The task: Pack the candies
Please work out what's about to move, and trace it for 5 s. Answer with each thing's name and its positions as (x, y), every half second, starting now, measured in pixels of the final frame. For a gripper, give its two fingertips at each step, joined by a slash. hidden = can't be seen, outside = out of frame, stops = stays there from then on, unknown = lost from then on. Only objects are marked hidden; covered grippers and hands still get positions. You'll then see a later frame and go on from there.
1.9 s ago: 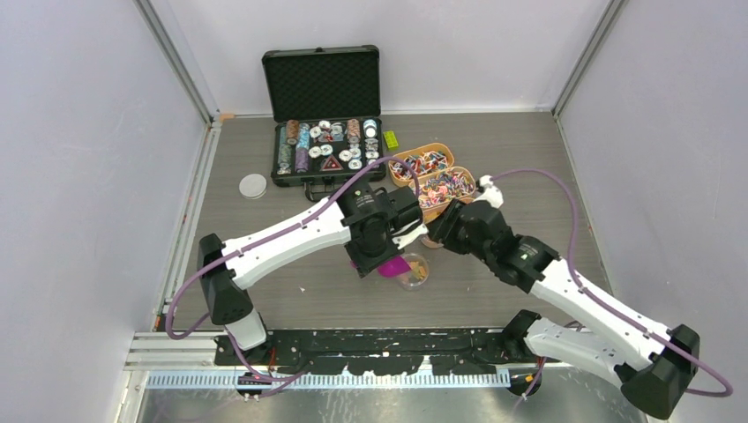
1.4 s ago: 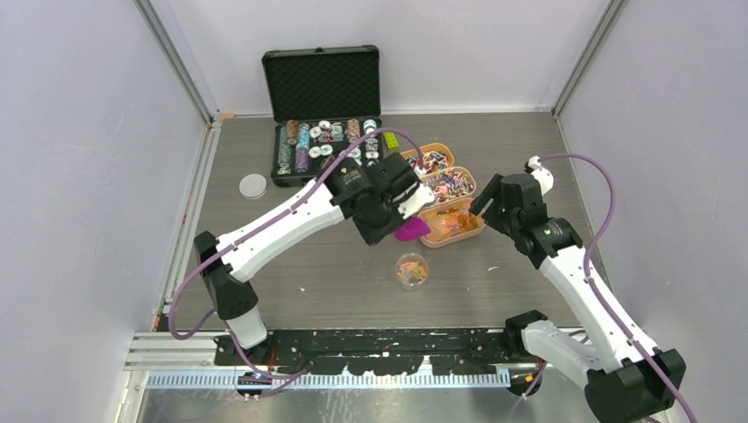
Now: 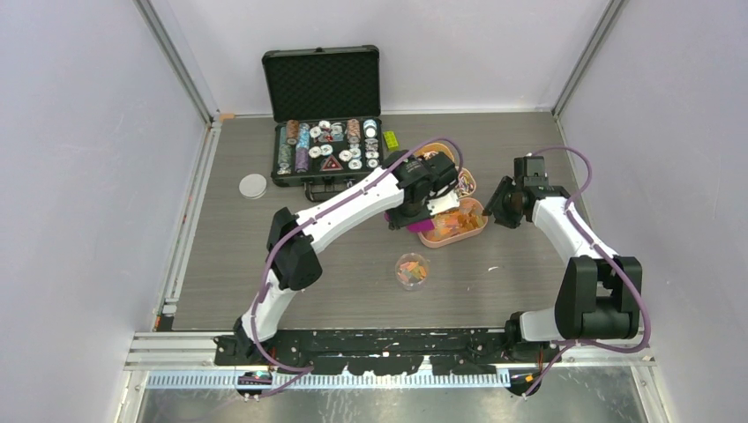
magenta plastic scoop: (413, 223) (422, 224) (429, 226) (433, 227) (433, 227) (433, 226) (434, 222) (435, 218) (423, 205) (389, 235) (391, 262)
robot's left gripper: (390, 218)/(393, 227) (399, 222)/(401, 230) (405, 221)/(407, 230) (404, 230)/(406, 238) (399, 233)/(403, 240) (400, 232)/(404, 240) (396, 237)/(400, 244) (395, 235)/(399, 242) (380, 229)/(385, 236) (350, 264)/(356, 271) (351, 287)/(357, 294)
robot's right gripper: (485, 213)/(496, 220) (481, 220)/(491, 226) (480, 226)/(485, 228) (481, 226)/(484, 228) (481, 226)/(484, 227) (480, 224)/(483, 226) (482, 217)/(486, 220) (484, 211)/(489, 215) (479, 206)/(489, 213) (446, 218)/(447, 219) (412, 233)/(412, 233)

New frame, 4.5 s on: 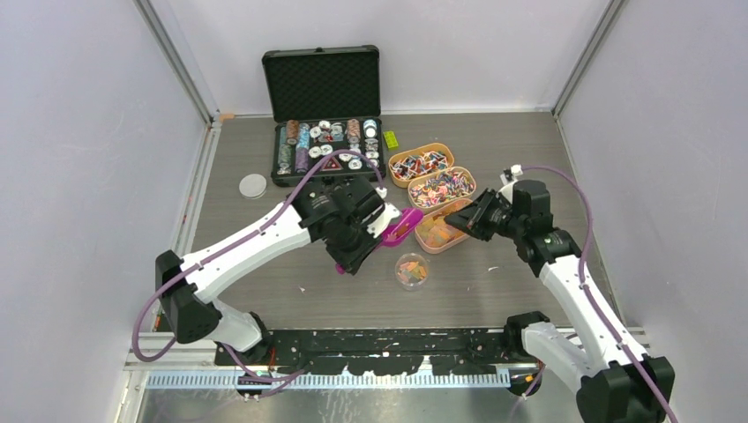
magenta plastic scoop: (389, 235) (391, 262) (388, 269) (388, 273) (389, 273) (391, 272) (392, 270) (393, 266) (397, 257) (403, 243) (409, 230)
robot's left gripper: (349, 264)/(355, 271) (351, 288)/(357, 295) (351, 293)/(357, 300) (351, 294)/(357, 301) (358, 285)/(364, 292) (363, 279)/(369, 286) (366, 273)/(372, 281) (371, 265)/(377, 273) (369, 252)/(375, 260) (385, 224)/(389, 233) (395, 218)/(398, 226)
robot's right gripper: (445, 219)/(446, 219) (412, 233)/(412, 233) (406, 254)/(406, 254) (417, 268)/(417, 268) (419, 271)/(419, 271) (418, 274)/(418, 274) (417, 274)/(417, 274) (417, 273)/(417, 273) (429, 236)/(445, 245) (479, 203)/(502, 217) (479, 208)/(493, 218)

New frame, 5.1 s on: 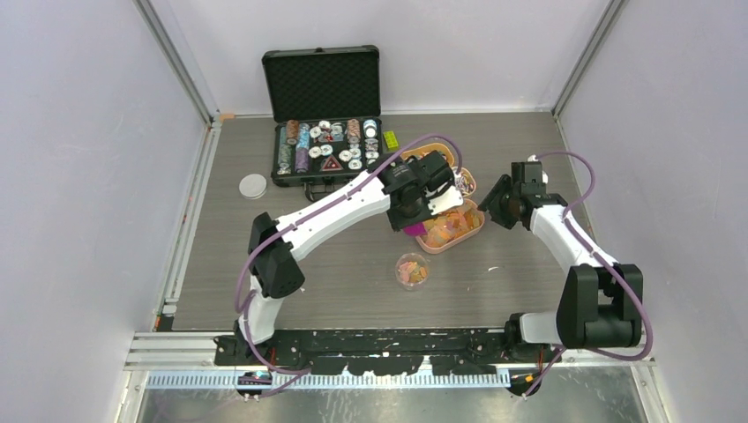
magenta plastic scoop: (410, 228) (422, 226) (427, 224) (429, 226) (430, 226) (437, 222) (438, 221) (439, 215) (439, 207) (423, 201) (391, 231)
robot's left gripper: (396, 218)/(398, 226) (402, 217)/(404, 226) (405, 217)/(407, 225) (400, 225)/(402, 233) (401, 225)/(404, 233) (407, 224)/(409, 232) (407, 224)/(409, 232) (402, 225)/(405, 233) (398, 219)/(401, 227) (379, 218)/(384, 226) (342, 252)/(348, 260)
robot's right gripper: (479, 208)/(492, 218) (476, 222)/(482, 227) (476, 223)/(481, 226) (477, 223)/(480, 226) (477, 223)/(481, 226) (484, 220)/(489, 224) (487, 202)/(492, 206) (492, 193)/(499, 199) (492, 191)/(502, 199) (486, 193)/(504, 207) (485, 195)/(504, 209)

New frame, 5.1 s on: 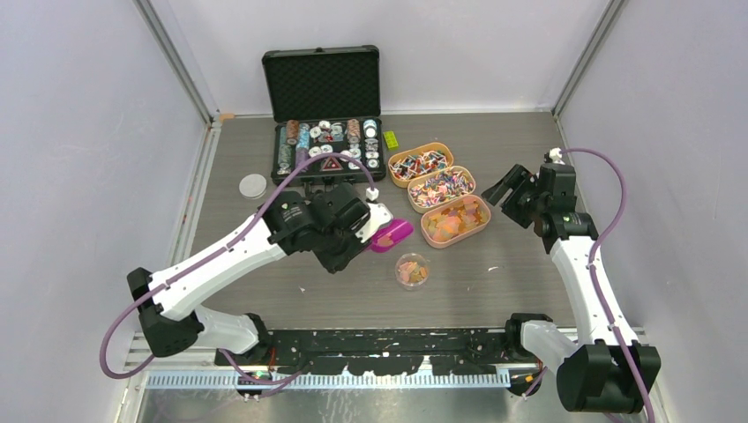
magenta plastic scoop: (383, 240) (379, 259) (386, 267) (391, 274) (389, 275) (383, 263) (385, 249) (392, 222) (402, 221) (408, 227) (399, 226)
robot's left gripper: (338, 258)/(343, 266) (337, 273)/(343, 281) (357, 276)/(362, 285) (357, 282)/(363, 290) (357, 283)/(363, 291) (350, 276)/(356, 285) (329, 264)/(333, 274) (348, 240)/(353, 249) (364, 236)/(368, 244) (366, 245)/(370, 253) (358, 229)/(365, 239)
robot's right gripper: (485, 194)/(503, 208) (483, 197)/(502, 211) (482, 197)/(501, 211) (482, 199)/(499, 211) (473, 208)/(485, 218) (471, 208)/(484, 220) (474, 199)/(487, 210) (458, 202)/(473, 195) (412, 225)/(425, 198) (378, 245)/(383, 217) (370, 226)/(373, 214)

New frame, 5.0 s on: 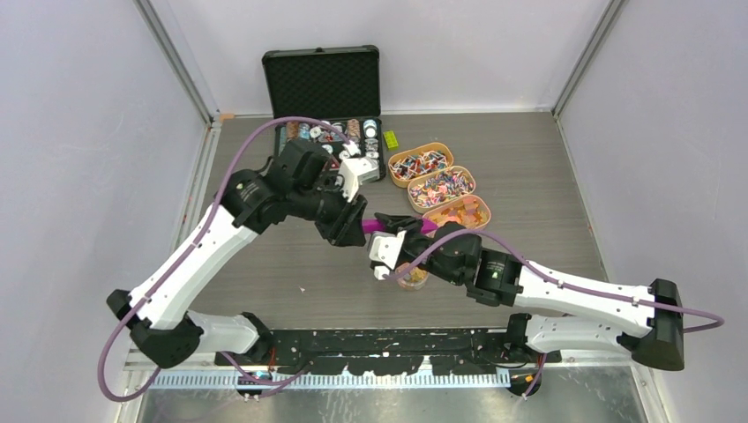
magenta plastic scoop: (400, 226) (392, 230) (385, 226) (383, 210) (388, 184) (389, 177) (388, 170) (392, 162) (396, 160) (400, 162) (402, 162)
robot's left gripper: (359, 231)/(365, 240) (355, 214)/(368, 229) (362, 220)/(368, 226) (361, 199)/(367, 205) (371, 175)/(376, 182) (376, 167)/(380, 174) (375, 159)/(379, 166) (380, 151)/(383, 159) (383, 151)/(385, 159) (382, 158)/(385, 165) (383, 161)/(385, 168)
robot's right gripper: (370, 226)/(374, 214) (367, 227)/(372, 215) (366, 223)/(372, 212) (377, 234)/(398, 209) (439, 180)/(463, 178) (456, 156)/(470, 161) (452, 152)/(463, 155) (450, 158)/(459, 160) (450, 159)/(454, 160) stops

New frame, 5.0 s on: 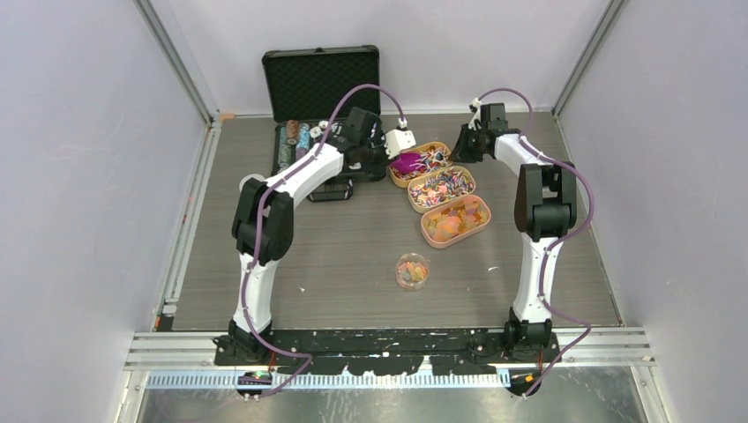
magenta plastic scoop: (402, 162) (403, 162) (404, 163) (405, 164) (405, 162) (402, 152) (396, 139) (392, 153) (393, 225) (375, 249) (370, 265)
robot's left gripper: (383, 161)/(385, 168) (383, 161)/(385, 168) (380, 165)/(383, 172) (378, 169)/(381, 175) (376, 170)/(380, 176) (371, 168)/(375, 174) (366, 154)/(371, 160) (354, 168)/(359, 174) (351, 240)/(356, 248) (332, 258)/(337, 267) (333, 271)/(338, 280)
robot's right gripper: (449, 159)/(451, 159) (449, 159)/(451, 159) (450, 158)/(451, 159) (451, 158)/(453, 158) (457, 147)/(461, 149) (458, 137)/(462, 140) (459, 134)/(473, 145) (470, 148)/(487, 157) (474, 177)/(493, 185) (477, 193)/(498, 200) (477, 196)/(498, 203)

